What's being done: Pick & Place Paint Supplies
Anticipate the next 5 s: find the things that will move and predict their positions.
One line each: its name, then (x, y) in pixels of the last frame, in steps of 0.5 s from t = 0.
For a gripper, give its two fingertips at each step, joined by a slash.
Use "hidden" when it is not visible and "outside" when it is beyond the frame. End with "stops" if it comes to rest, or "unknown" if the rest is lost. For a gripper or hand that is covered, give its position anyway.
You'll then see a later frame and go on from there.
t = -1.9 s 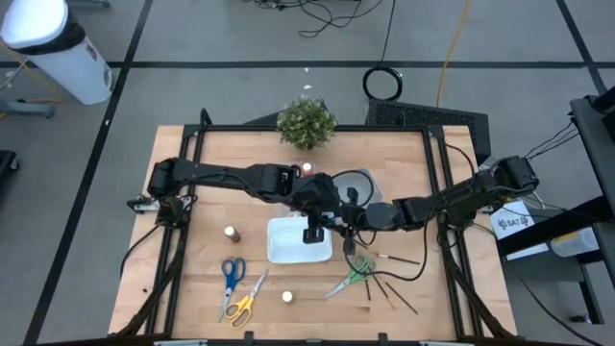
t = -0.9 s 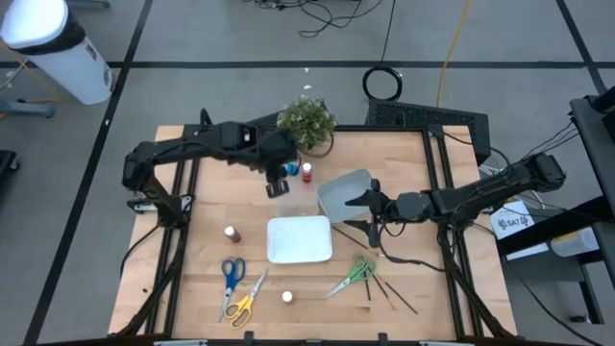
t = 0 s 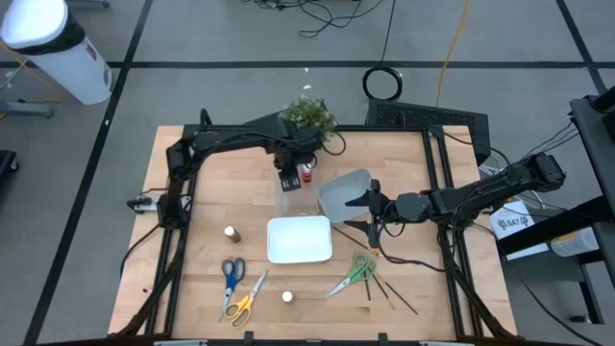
thin black paintbrush: (352, 238) (352, 238) (352, 238) (352, 238) (352, 238) (352, 238) (352, 238) (352, 238) (352, 238) (356, 248) (379, 235)
robot's left gripper: (284, 169)/(286, 176) (283, 165)/(284, 172) (279, 169)/(281, 176) (280, 167)/(282, 176) (278, 164)/(282, 178) (277, 155)/(282, 170) (288, 146)/(294, 163) (288, 162)/(294, 179) stops
robot's right gripper: (343, 221)/(344, 205) (343, 221)/(344, 206) (343, 221)/(344, 206) (343, 222)/(344, 206) (343, 221)/(344, 206) (343, 221)/(344, 206) (347, 239)/(346, 224) (365, 250)/(366, 246) (363, 246)/(363, 246) (368, 253)/(368, 253) (390, 250)/(390, 250)

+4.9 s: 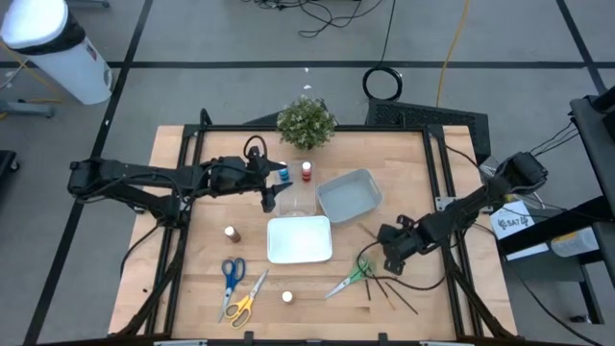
thin black paintbrush: (376, 238) (393, 223) (404, 212) (409, 205) (412, 201) stops
black paintbrush with silver ferrule: hidden (430, 265) (436, 266) (441, 266) (440, 266) (440, 266) (440, 266) hidden hidden (380, 286) (380, 286)
dark paintbrush with copper ferrule: (382, 290) (382, 290) (382, 290) (382, 290) (382, 290) (382, 290) (382, 290) (381, 290) (373, 290) stops
brown paintbrush: (398, 295) (398, 295) (398, 295) (398, 295) (398, 295) (398, 295) (398, 295) (395, 297) (379, 304) (369, 309) (369, 309)
robot's right gripper: (386, 250)/(386, 250) (394, 240)/(394, 240) (410, 220)/(416, 212) (413, 217)/(421, 209) (405, 233)/(409, 228) (435, 269)/(436, 269) (446, 273)/(446, 273) (441, 276)/(441, 276) (404, 262)/(404, 262) (356, 274)/(356, 273) (360, 321)/(361, 308)

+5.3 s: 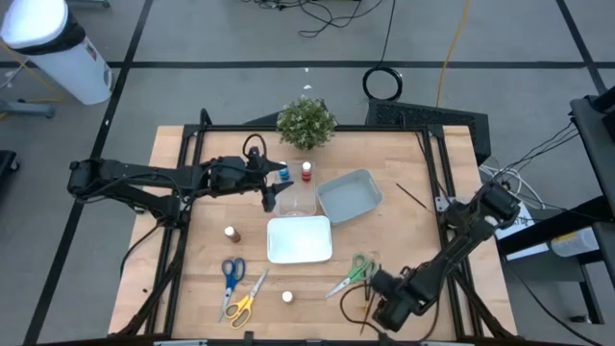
black paintbrush with silver ferrule: (380, 286) (381, 286) hidden hidden (390, 267) (389, 258) (378, 233) (356, 201) (353, 194) stops
robot's right gripper: (385, 307)/(391, 299) (379, 298)/(385, 292) (397, 288)/(402, 284) (400, 285)/(403, 281) (403, 276)/(404, 276) (399, 260)/(399, 260) (381, 235)/(381, 235) (357, 202)/(357, 202) (360, 193)/(360, 192) (361, 199)/(362, 192) (380, 189)/(383, 182)

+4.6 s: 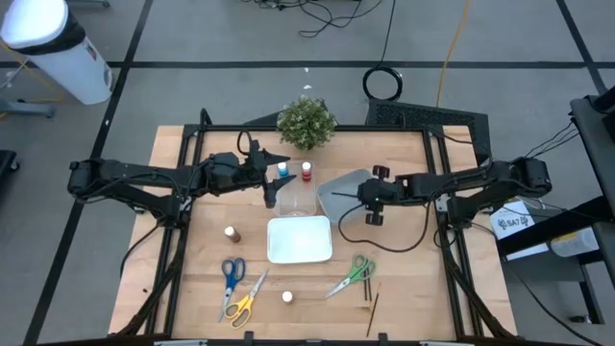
thin black paintbrush: (415, 199) (415, 199) (415, 199) (415, 199) (412, 200) (407, 199) (405, 192) (399, 182) (379, 170) (358, 192) (346, 215)
robot's right gripper: (361, 199)/(362, 190) (387, 186)/(391, 180) (407, 188)/(413, 184) (403, 192)/(409, 188) (402, 200)/(406, 197) (404, 197)/(404, 196) (396, 180)/(396, 180) (389, 163)/(389, 163) (372, 153)/(372, 153) (345, 178)/(345, 178) (342, 196)/(342, 195)

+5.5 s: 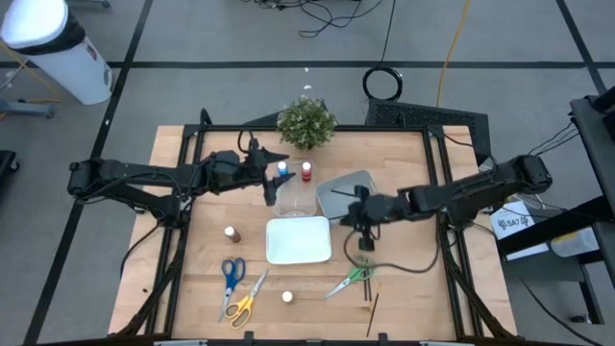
green scissors: (354, 275) (354, 275) (354, 275) (354, 275) (351, 270) (343, 250) (333, 225) (328, 212) (326, 208) (324, 203) (307, 231)
robot's left gripper: (290, 156)/(296, 173) (289, 155)/(296, 171) (289, 155)/(296, 171) (289, 154)/(296, 171) (289, 155)/(296, 171) (289, 155)/(296, 171) (298, 170)/(302, 184) (312, 197)/(314, 212) (312, 195)/(315, 207) (314, 202)/(314, 203) (297, 229)/(297, 230)
robot's right gripper: (339, 224)/(339, 223) (345, 263)/(344, 260) (362, 273)/(358, 261) (364, 274)/(360, 265) (362, 270)/(361, 265) (353, 256)/(352, 251) (343, 220)/(343, 215) (340, 209)/(341, 204) (337, 204)/(337, 199) (337, 205)/(337, 199) (342, 219)/(344, 211)

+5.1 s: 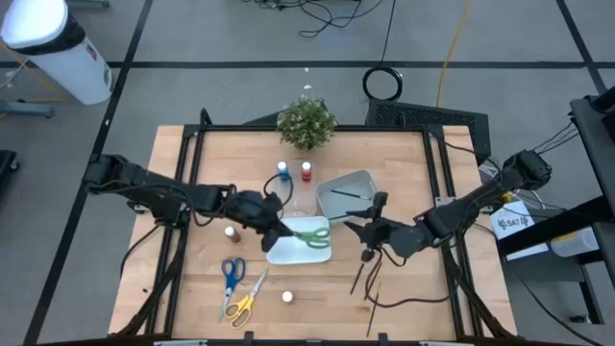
robot's left gripper: (293, 234)/(293, 234) (288, 236)/(289, 236) (291, 240)/(291, 241) (292, 237)/(294, 240) (291, 233)/(295, 241) (291, 227)/(295, 234) (288, 215)/(289, 224) (278, 176)/(284, 189) stops
robot's right gripper: (343, 221)/(345, 213) (344, 222)/(345, 215) (344, 222)/(345, 215) (344, 222)/(346, 215) (344, 222)/(346, 215) (344, 222)/(346, 215) (344, 222)/(346, 215) (343, 251)/(342, 243) (350, 279)/(346, 272) (366, 264)/(363, 258) (366, 266)/(363, 260)

